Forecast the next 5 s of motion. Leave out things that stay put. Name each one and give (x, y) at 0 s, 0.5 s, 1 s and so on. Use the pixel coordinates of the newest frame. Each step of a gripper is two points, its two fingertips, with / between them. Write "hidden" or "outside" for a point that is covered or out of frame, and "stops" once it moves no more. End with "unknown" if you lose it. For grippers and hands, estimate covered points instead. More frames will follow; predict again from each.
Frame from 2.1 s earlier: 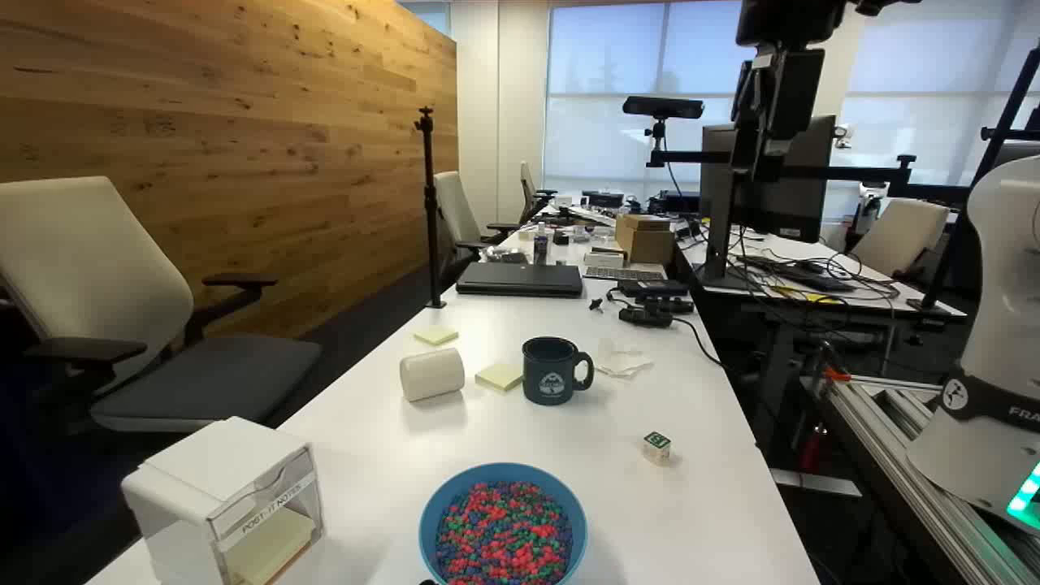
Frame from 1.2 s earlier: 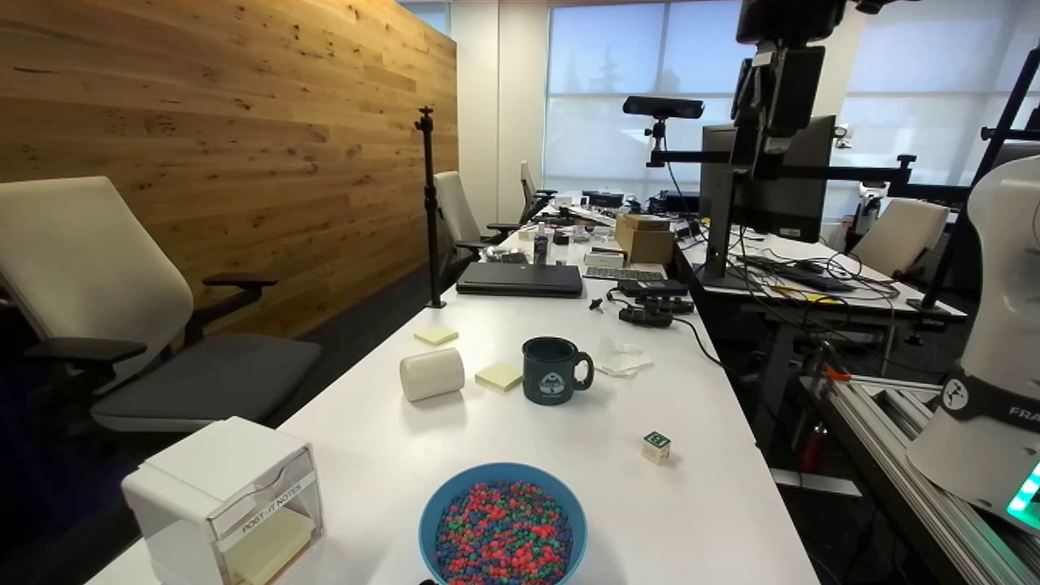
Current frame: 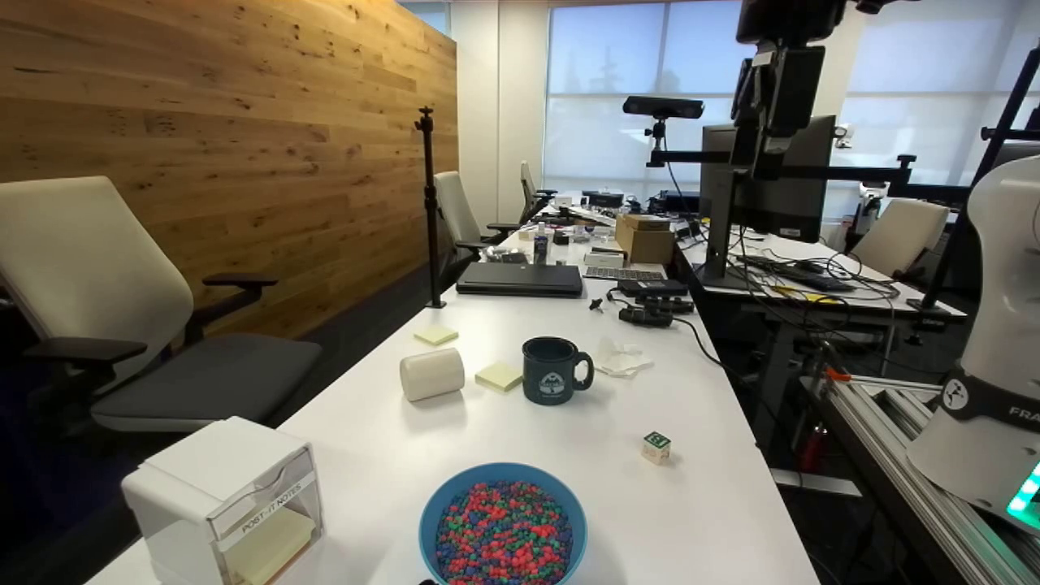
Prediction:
gripper: (737, 165)/(757, 180) (737, 165)/(757, 180) (737, 165)/(757, 180) (737, 165)/(757, 180) (737, 165)/(757, 180) (737, 165)/(757, 180) (737, 165)/(757, 180) (737, 165)/(757, 180) (720, 161)/(739, 173) (655, 131)/(670, 133) (614, 149)/(634, 153)

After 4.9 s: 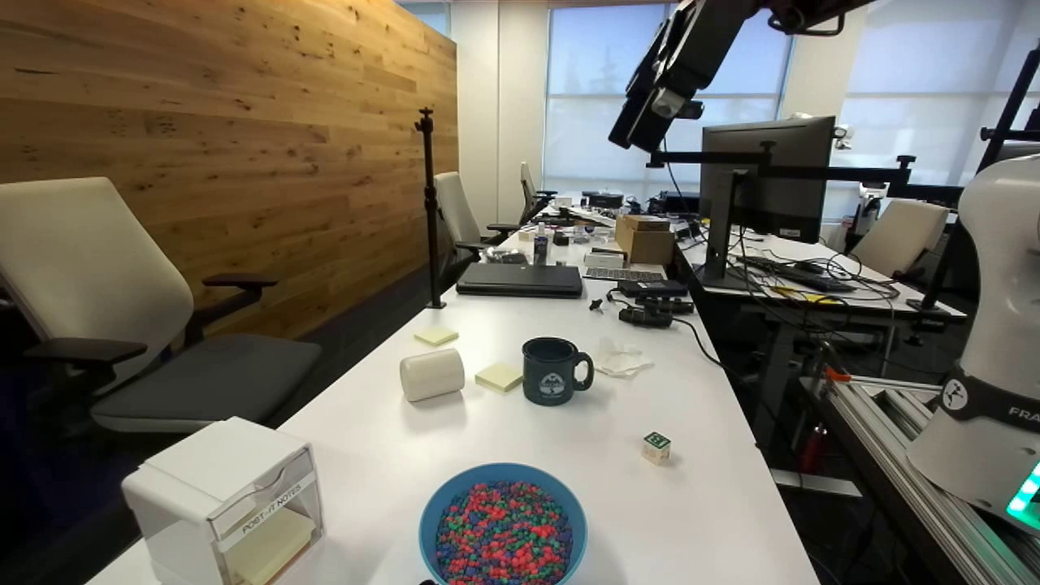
gripper: (617, 143)/(636, 146) (606, 190)/(625, 204) (599, 222)/(616, 242) (591, 229)/(604, 248) (504, 295)/(479, 319) (451, 344)/(406, 380) (404, 388)/(343, 431) (400, 399)/(337, 444) (375, 440)/(292, 480) (311, 445)/(196, 452) (290, 419)/(170, 405)

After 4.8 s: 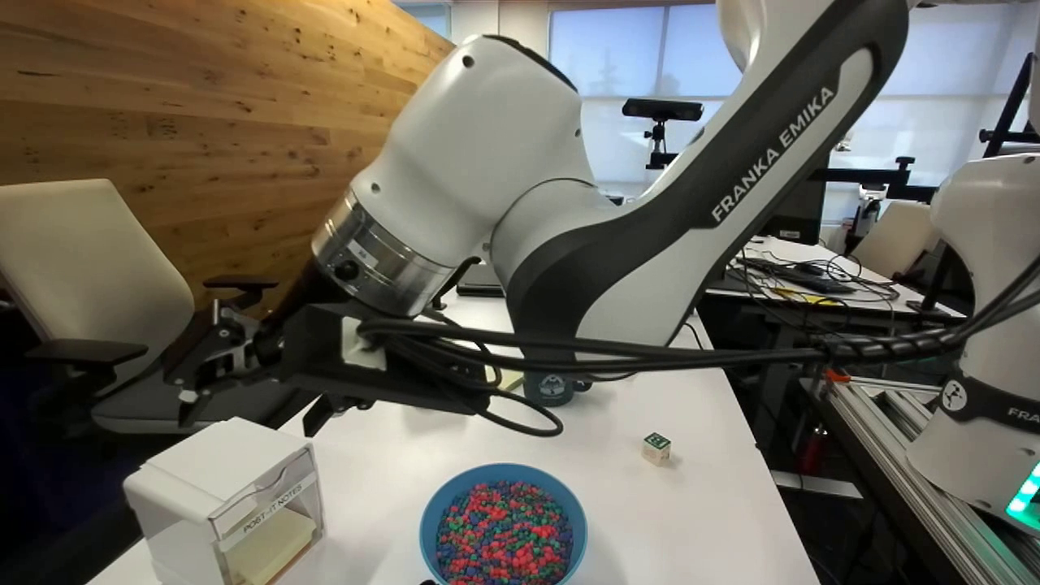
gripper: (302, 428)/(188, 418) (284, 415)/(159, 401) (274, 434)/(146, 409) (264, 493)/(142, 435) (333, 502)/(253, 423) (381, 525)/(313, 442) (422, 535)/(360, 459) (399, 483)/(343, 407) (364, 508)/(307, 426) (363, 508)/(310, 431) (353, 506)/(299, 429)

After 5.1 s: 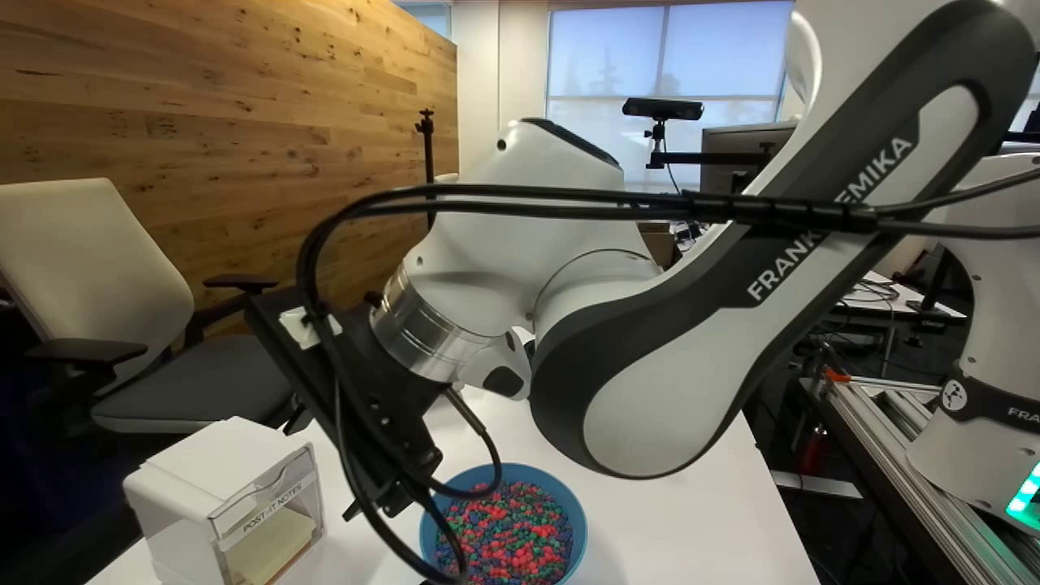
gripper: (350, 509)/(295, 432) (336, 518)/(281, 438) (336, 518)/(280, 438) (334, 513)/(280, 433) outside/(238, 508) outside/(260, 550) outside/(304, 504) (411, 509)/(377, 434) (405, 494)/(364, 410) (379, 522)/(334, 433) (325, 534)/(277, 450)

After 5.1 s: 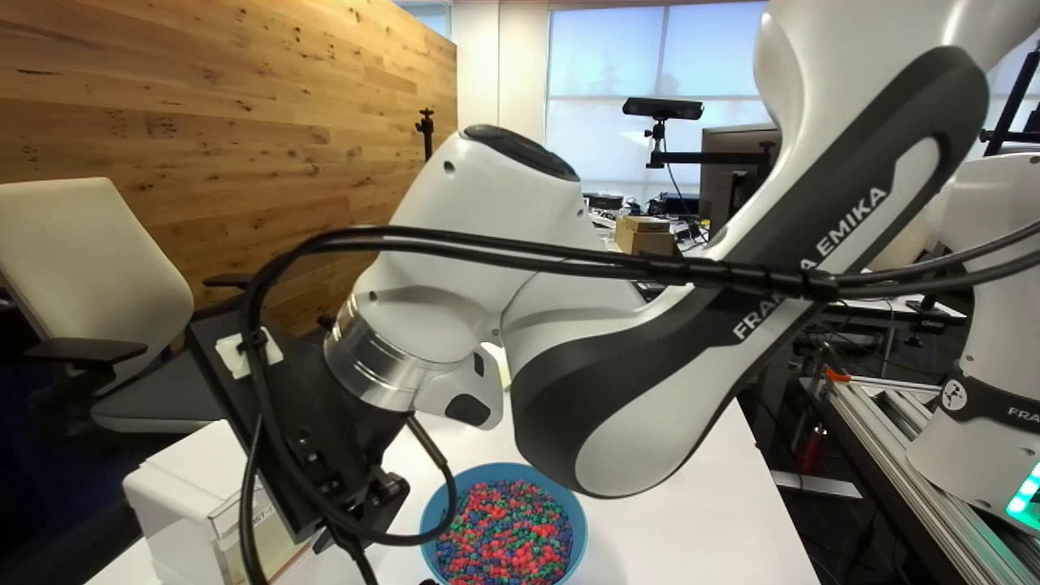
gripper: (322, 540)/(273, 456) (308, 560)/(249, 481) outside/(258, 510) (317, 575)/(257, 503) (306, 570)/(245, 498) (313, 573)/(254, 502) (315, 548)/(259, 480) (313, 545)/(257, 477) (309, 547)/(254, 478) (309, 548)/(253, 478) (304, 561)/(247, 486)

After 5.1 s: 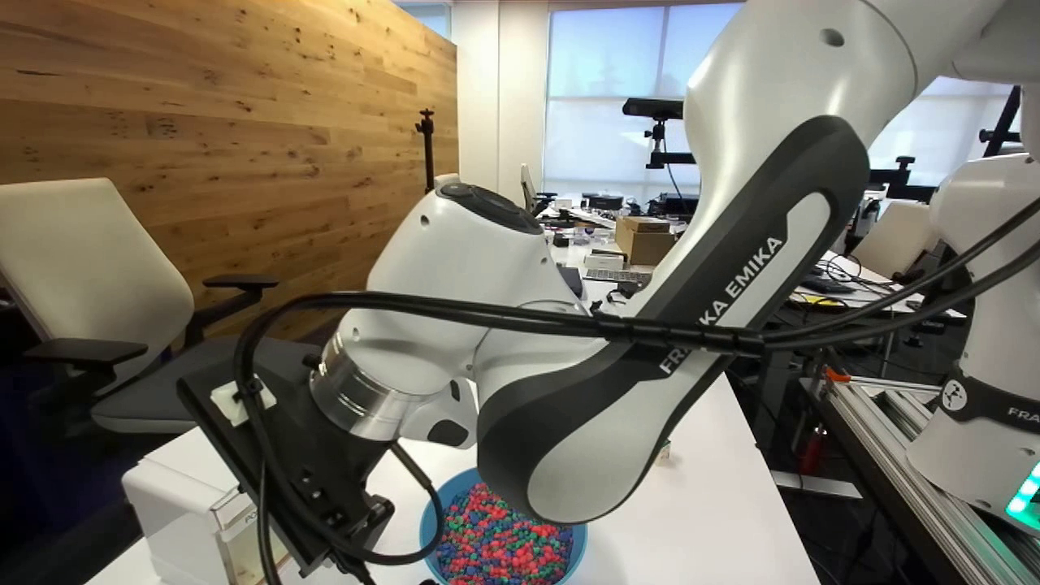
gripper: (306, 564)/(249, 489) (327, 574)/(273, 497) (327, 549)/(277, 475) (323, 555)/(272, 479) (315, 560)/(264, 485) (305, 548)/(257, 476) (289, 557)/(258, 511) (293, 555)/(260, 507) (301, 542)/(249, 470) (299, 539)/(247, 467) (308, 532)/(259, 463)

